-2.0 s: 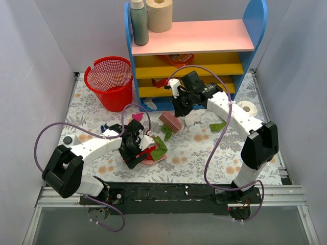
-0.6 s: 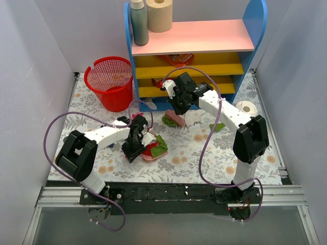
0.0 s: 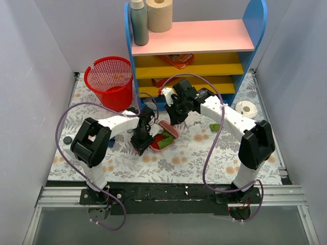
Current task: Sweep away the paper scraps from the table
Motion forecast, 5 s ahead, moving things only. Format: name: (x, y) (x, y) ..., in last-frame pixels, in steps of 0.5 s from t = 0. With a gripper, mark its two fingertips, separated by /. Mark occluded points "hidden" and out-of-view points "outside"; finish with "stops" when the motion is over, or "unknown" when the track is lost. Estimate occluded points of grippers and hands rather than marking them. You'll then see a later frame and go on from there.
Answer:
pink dustpan: (162, 141) (163, 139) (167, 133) (168, 131) (166, 124) (159, 115) (141, 102) (105, 81) (88, 61) (90, 48) (93, 52)
pink hand brush: (169, 128) (174, 122) (176, 116) (172, 112) (188, 105) (195, 105) (193, 109) (190, 110) (191, 111) (194, 112) (195, 113)
broad green paper scrap: (165, 143) (165, 140) (169, 134) (168, 132) (166, 128) (160, 120) (143, 107) (108, 83) (94, 66) (101, 58) hidden
crumpled green paper scrap: (167, 135) (166, 126) (169, 122) (169, 120) (166, 114) (158, 105) (138, 91) (100, 70) (92, 56) (114, 60) hidden
red paper scrap: (157, 141) (158, 139) (161, 134) (162, 133) (159, 128) (153, 121) (136, 109) (101, 86) (87, 69) (92, 61) hidden
robot's left gripper: (138, 152)/(141, 155) (141, 152)/(143, 155) (146, 146)/(148, 149) (146, 144)/(149, 147) (143, 143)/(146, 147) (139, 135)/(142, 139) (122, 129)/(126, 132) (93, 110)/(98, 111) (70, 81)/(75, 83) (66, 58)/(68, 62) (64, 50)/(65, 56)
robot's right gripper: (172, 124)/(172, 123) (176, 117)/(176, 116) (179, 111)/(180, 111) (177, 108)/(178, 107) (189, 97)/(190, 96) (202, 104)/(202, 103) (199, 104)/(199, 104) (196, 106)/(197, 105) (197, 106)/(198, 106) (201, 108)/(201, 107) (202, 108)/(202, 108)

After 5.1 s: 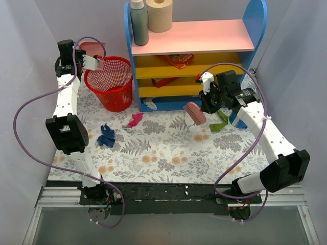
pink dustpan: (93, 54) (78, 28) (105, 69) (123, 97) (121, 98) (119, 100) (120, 100) (120, 100) (120, 99) (120, 99) (103, 94)
pink hand brush: (195, 113) (198, 112) (182, 114) (169, 114) (166, 111) (165, 108) (152, 108) (148, 106) (149, 115) (150, 122) (129, 126)
small white paper scrap: (150, 104) (150, 104) (150, 104) (150, 104) (150, 104) (150, 104) (150, 104) hidden hidden (159, 131) (159, 131)
robot's left gripper: (64, 50)/(64, 55) (54, 48)/(59, 52) (108, 105)/(111, 110) (111, 124)/(115, 126) (108, 126)/(112, 128) (108, 126)/(112, 128) (109, 126)/(113, 128) (109, 126)/(113, 128) (108, 125)/(112, 127) (107, 124)/(111, 126) (96, 122)/(101, 123)
robot's right gripper: (202, 109)/(202, 108) (204, 108)/(205, 107) (201, 98)/(202, 98) (170, 111)/(170, 111) (161, 109)/(161, 108) (174, 108)/(174, 108) (166, 109)/(166, 109) (160, 107)/(160, 106) (167, 120)/(167, 119) (156, 119)/(156, 119) (133, 119)/(134, 119)

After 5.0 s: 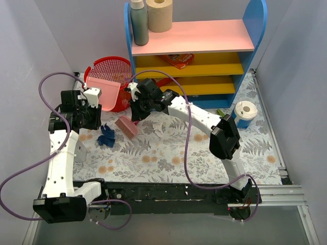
pink dustpan: (102, 94) (103, 95) (114, 103) (127, 118) (141, 130) (154, 140) (153, 141) (154, 142) (160, 141) (164, 140) (160, 141)
pink hand brush: (127, 127) (142, 124) (164, 123) (180, 119) (186, 122) (191, 125) (194, 119) (192, 116) (181, 121) (174, 122) (182, 107)
magenta paper scrap: (135, 121) (146, 115) (163, 122) (176, 125) (177, 122) (178, 120) (178, 120) (178, 120) (177, 120) (177, 119) (176, 123)
small white paper scrap: (159, 131) (159, 131) (172, 134) (181, 137) (181, 136) (181, 136) (181, 135) (178, 135) (171, 136) (164, 138) (161, 140)
grey paper scrap: hidden (132, 130) (155, 138) (171, 144) (172, 142) (173, 141) (174, 139) (172, 139) (165, 141) (159, 144) (156, 145)
robot's left gripper: (96, 122)/(101, 123) (96, 123)/(101, 124) (99, 123)/(104, 124) (107, 142)/(110, 146) (127, 154)/(128, 157) (133, 152)/(136, 157) (134, 151)/(136, 155) (134, 146)/(136, 150) (141, 148)/(143, 152) (142, 147)/(145, 150) (137, 148)/(139, 152)
robot's right gripper: (133, 119)/(134, 119) (150, 117)/(151, 117) (184, 123)/(185, 123) (189, 112)/(190, 111) (197, 119)/(197, 118) (196, 122)/(196, 122) (196, 119)/(197, 118) (194, 113)/(194, 113) (186, 126)/(186, 126) (179, 116)/(180, 115) (183, 106)/(184, 106)

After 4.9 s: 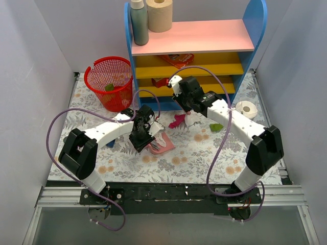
pink dustpan: (160, 142) (164, 138) (164, 139) (161, 144) (165, 142) (168, 140) (168, 137) (169, 133) (162, 128) (149, 119) (132, 105)
pink hand brush: (184, 106) (170, 119) (170, 114) (186, 116) (182, 126) (178, 128) (183, 125) (190, 123) stops
magenta paper scrap: (177, 121) (168, 132) (170, 136) (166, 140) (165, 139) (166, 138) (166, 135) (166, 133) (160, 129) (147, 122) (130, 107)
large white paper scrap: (192, 119) (176, 124) (180, 131) (180, 133) (175, 136) (175, 136) (175, 132) (174, 127) (167, 122) (153, 113) (136, 97)
small white paper scrap: (161, 140) (162, 140) (162, 140) (160, 144) (161, 143) (164, 142) (164, 140) (164, 137) (157, 133) (145, 126) (129, 112)
grey paper scrap: (155, 145) (158, 144) (158, 144) (156, 148) (159, 145) (162, 145) (162, 143) (162, 140) (156, 137) (143, 129) (128, 115)
robot's left gripper: (137, 148)/(140, 152) (141, 145)/(144, 148) (141, 146)/(143, 150) (137, 149)/(139, 153) (141, 147)/(143, 151) (145, 147)/(148, 150) (146, 148)/(148, 152) (146, 145)/(148, 149) (138, 140)/(141, 144) (124, 137)/(128, 141) (113, 131)/(118, 134)
robot's right gripper: (184, 104)/(184, 104) (172, 114)/(173, 114) (175, 111)/(176, 110) (188, 110)/(188, 110) (188, 123)/(189, 123) (182, 124)/(182, 124) (188, 119)/(188, 118) (196, 119)/(197, 119) (195, 120)/(196, 120) (194, 121)/(194, 121) (193, 121)/(193, 121)

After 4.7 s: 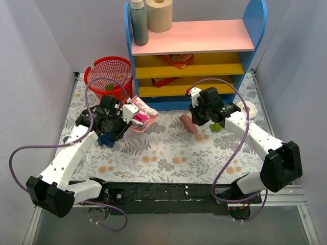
pink dustpan: (143, 114) (123, 96) (104, 78) (95, 49) (91, 48) (86, 45) (91, 46) (91, 51) (84, 56) (78, 60) (85, 57)
pink hand brush: (189, 124) (188, 124) (188, 125) (190, 124) (194, 127) (193, 127) (193, 127) (173, 127) (135, 129) (101, 130) (123, 132)
magenta paper scrap: (141, 118) (121, 98) (102, 78) (94, 50) (93, 54) hidden hidden hidden hidden hidden hidden
dark blue paper scrap: (106, 136) (106, 136) (106, 136) (106, 136) (106, 136) (106, 136) (106, 136) (106, 136) (106, 136) (106, 136) (121, 136)
large white paper scrap: (146, 108) (127, 88) (107, 69) (99, 41) (98, 46) (109, 70) hidden hidden hidden hidden hidden
small white paper scrap: (138, 121) (122, 103) (105, 85) (96, 56) (92, 60) (97, 78) hidden hidden hidden hidden hidden
grey paper scrap: (137, 125) (121, 107) (104, 89) (95, 60) (90, 63) hidden hidden hidden hidden hidden hidden
robot's left gripper: (118, 133)/(122, 137) (108, 126)/(112, 129) (95, 106)/(100, 106) (84, 76)/(89, 77) (70, 69)/(75, 72) (60, 54)/(62, 59) (66, 46)/(66, 52) (52, 40)/(56, 46) (71, 83)/(77, 83) (75, 89)/(81, 89) (80, 88)/(86, 88)
robot's right gripper: (193, 121)/(194, 121) (192, 122)/(193, 121) (192, 121)/(193, 121) (195, 121)/(195, 121) (200, 124)/(200, 124) (199, 123)/(200, 123) (200, 123)/(200, 123) (195, 122)/(195, 122) (142, 113)/(142, 113) (110, 122)/(110, 121) (129, 126)/(130, 125)

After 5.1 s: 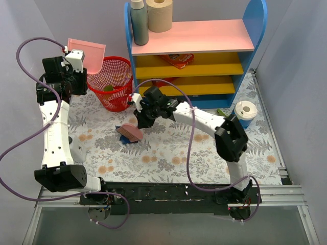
pink dustpan: (87, 56) (125, 85) (146, 128) (155, 143) (159, 148) (160, 147) (158, 149) (158, 152) (161, 151) (163, 149) (163, 149)
pink hand brush: (130, 132) (179, 139) (187, 133) (187, 129) (188, 127) (198, 121) (217, 115) (227, 114) (215, 114) (206, 113) (222, 120)
long bent green paper scrap: (220, 121) hidden (220, 121) (220, 121) (220, 121) (220, 121) (220, 121) (220, 121) (216, 122) (210, 122) (209, 123)
dark blue paper scrap: (126, 136) (176, 142) (189, 142) (190, 142) (190, 142) (190, 142) (190, 142) (190, 142) (187, 144) (181, 146) (181, 146)
robot's left gripper: (81, 86)/(87, 87) (108, 106)/(112, 108) (128, 144)/(130, 148) (135, 158)/(136, 161) (138, 154)/(141, 160) (139, 157)/(141, 161) (138, 151)/(139, 155) (137, 154)/(138, 159) (139, 155)/(141, 159) (141, 153)/(142, 157) (142, 153)/(143, 157)
robot's right gripper: (139, 127)/(139, 126) (191, 137)/(192, 136) (197, 129)/(197, 128) (197, 126)/(198, 125) (198, 123)/(198, 123) (198, 121)/(198, 121) (224, 112)/(224, 112) (230, 108)/(230, 108) (207, 120)/(207, 120) (213, 107)/(214, 107) (218, 119)/(219, 119)

